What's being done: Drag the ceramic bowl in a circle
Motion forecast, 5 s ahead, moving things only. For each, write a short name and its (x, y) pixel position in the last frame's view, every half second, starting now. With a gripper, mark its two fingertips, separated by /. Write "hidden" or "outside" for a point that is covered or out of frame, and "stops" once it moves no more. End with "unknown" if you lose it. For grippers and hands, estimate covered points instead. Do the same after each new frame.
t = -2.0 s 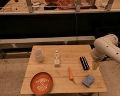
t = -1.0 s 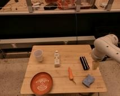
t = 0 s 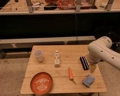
robot's right gripper: (90, 72)/(85, 58) (89, 74)/(83, 60) (88, 77)/(80, 63) (86, 79)/(76, 65) (83, 80)/(72, 67) (80, 80)/(67, 69) (77, 81)/(63, 72) (75, 81)/(61, 73) (72, 81)/(58, 74) (69, 82)/(55, 76) (67, 81)/(53, 77)

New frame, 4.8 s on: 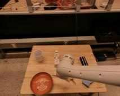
robot's right gripper: (68, 81)/(53, 77) (66, 81)/(52, 78) (65, 81)/(51, 78) (65, 81)/(51, 79) (64, 80)/(50, 80) (64, 80)/(50, 80) (63, 79)/(50, 80) (63, 79)/(49, 80) (62, 79)/(49, 80) stops

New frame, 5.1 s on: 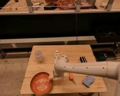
red-brown ceramic bowl: (42, 83) (42, 83) (42, 83) (42, 83) (42, 83) (42, 83) (43, 83) (41, 81) (39, 79) (37, 76) (40, 74)
robot's right gripper: (62, 78)/(49, 81) (62, 78)/(49, 81) (61, 78)/(49, 81) (61, 78)/(49, 81) (61, 78)/(49, 82) (60, 78)/(49, 82) (54, 79)/(51, 80) (49, 78)/(48, 78) (46, 76)/(46, 76) (47, 73)/(46, 73) (50, 71)/(49, 71)

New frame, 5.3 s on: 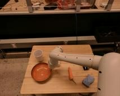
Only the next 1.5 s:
red-brown ceramic bowl: (41, 72) (44, 73) (45, 74) (43, 77)
robot's right gripper: (51, 70)/(50, 71) (53, 71)/(53, 71) (56, 73)/(55, 73) (55, 75)/(54, 75)

